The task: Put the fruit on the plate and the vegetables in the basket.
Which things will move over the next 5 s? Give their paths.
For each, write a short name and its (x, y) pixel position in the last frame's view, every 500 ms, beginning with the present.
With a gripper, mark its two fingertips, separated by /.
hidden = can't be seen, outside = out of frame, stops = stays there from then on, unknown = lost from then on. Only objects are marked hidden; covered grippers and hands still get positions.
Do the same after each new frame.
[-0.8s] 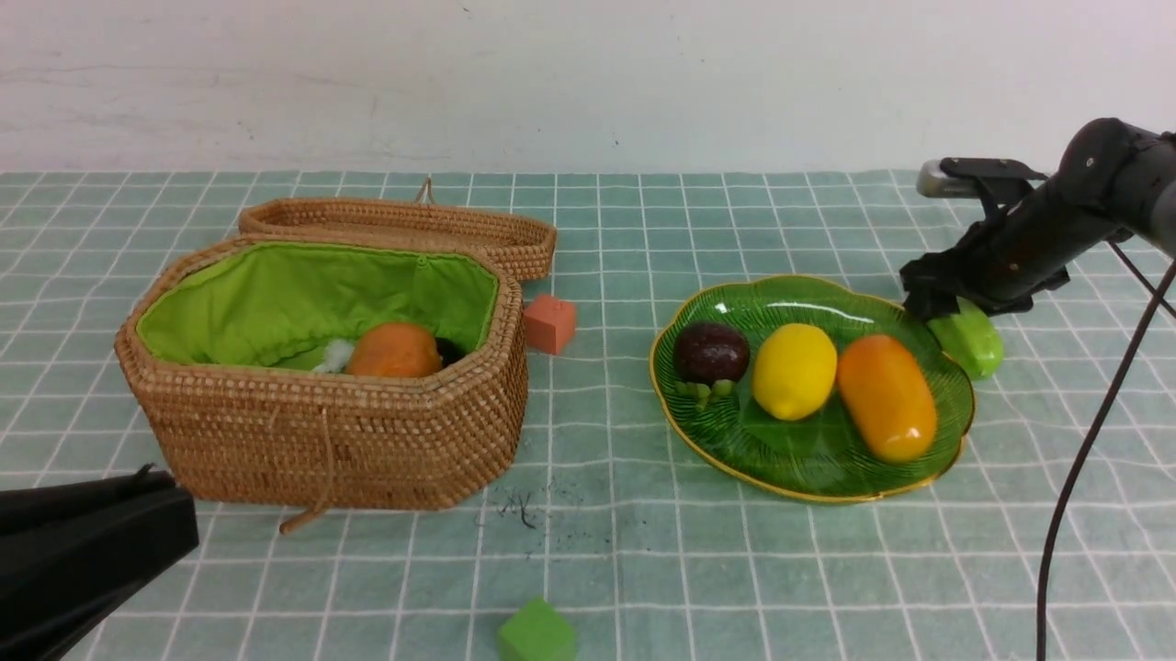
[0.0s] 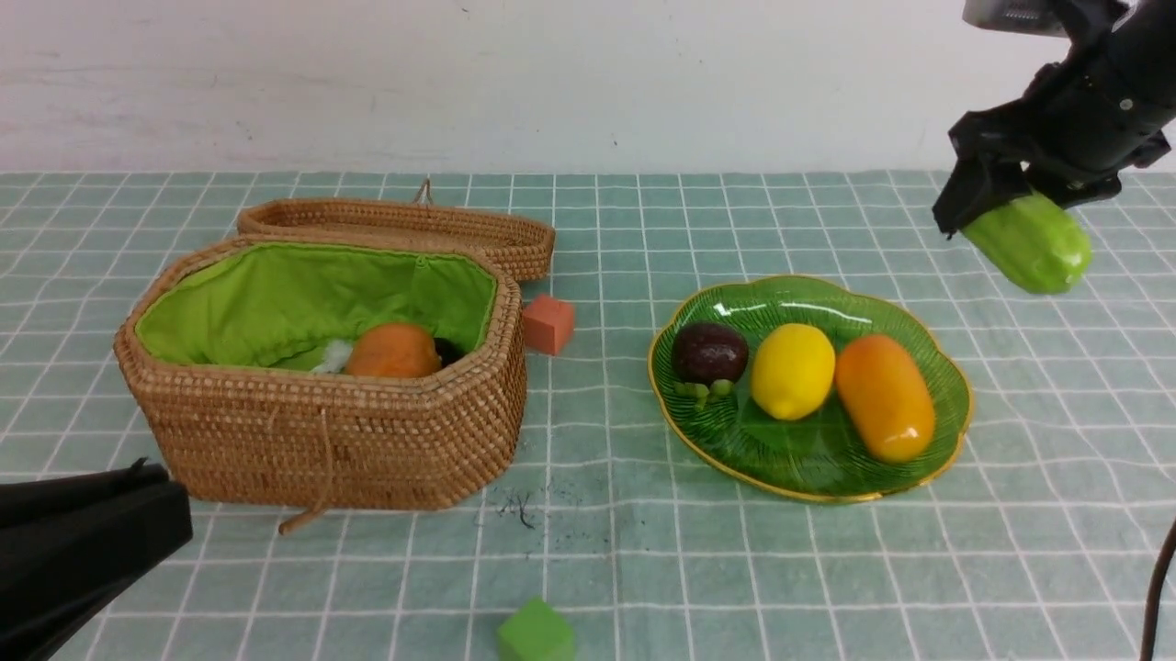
green cucumber: (1020, 233) (715, 232) (410, 230) (303, 308) (316, 341) (329, 343) stops
robot's left gripper: (177, 494)/(187, 505) (154, 535)/(164, 544) (1, 474)/(15, 477) (0, 474)/(15, 477) (3, 469)/(19, 472) (39, 392)/(39, 392) (46, 588)/(46, 588) (77, 650)/(77, 650) outside stops
robot's right gripper: (939, 220)/(992, 220) (726, 268)/(778, 255) (258, 199)/(314, 160) (230, 282)/(296, 233) (229, 244)/(298, 184) (532, 137)/(534, 136) (944, 493)/(946, 492) (1048, 589)/(1052, 587) outside outside outside

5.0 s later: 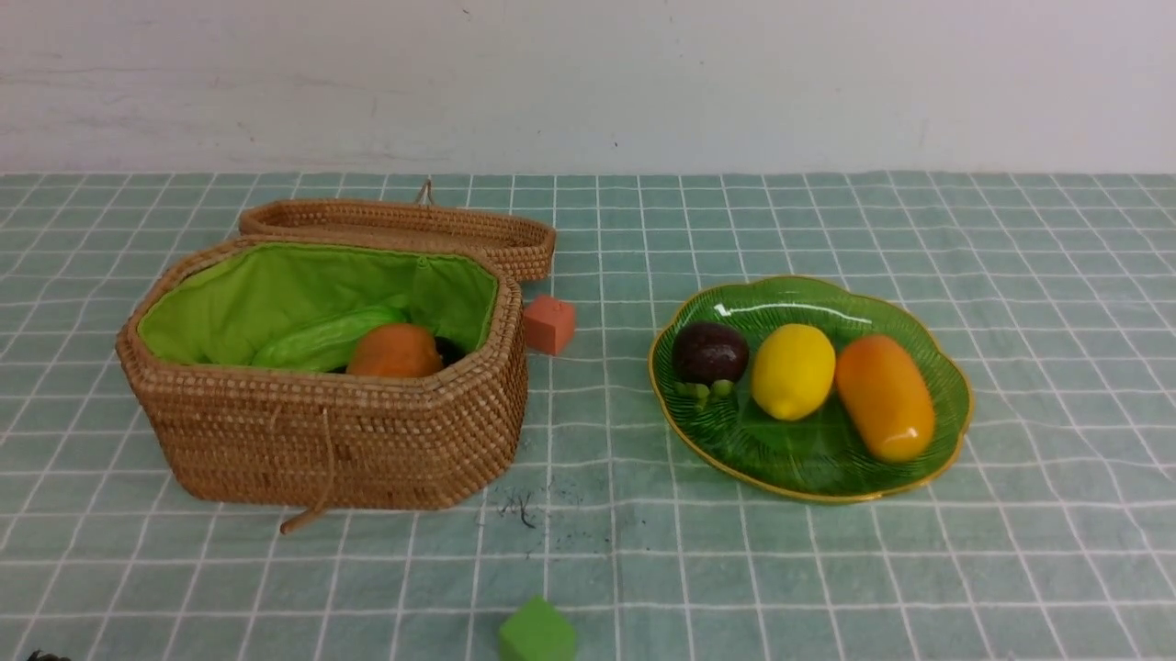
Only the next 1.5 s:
robot's left gripper: outside (37, 639)/(40, 640) outside outside

